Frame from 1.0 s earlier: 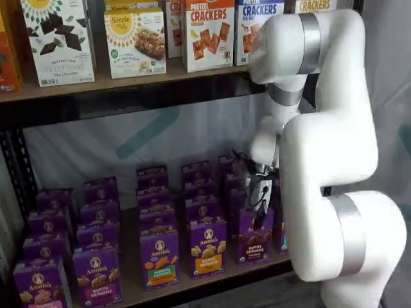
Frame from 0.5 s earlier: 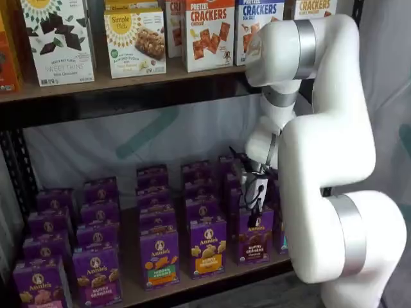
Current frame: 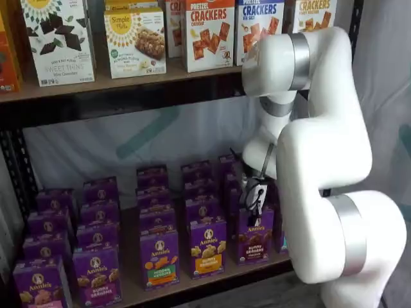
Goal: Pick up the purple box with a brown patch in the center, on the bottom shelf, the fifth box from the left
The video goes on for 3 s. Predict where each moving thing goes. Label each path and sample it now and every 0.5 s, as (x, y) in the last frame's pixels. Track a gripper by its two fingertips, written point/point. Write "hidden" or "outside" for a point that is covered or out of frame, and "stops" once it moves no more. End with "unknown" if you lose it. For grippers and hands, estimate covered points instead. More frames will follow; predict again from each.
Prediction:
robot gripper: (250, 227)/(247, 215) (252, 230)/(249, 218) (253, 233)/(250, 221) (254, 233)/(250, 221) stops

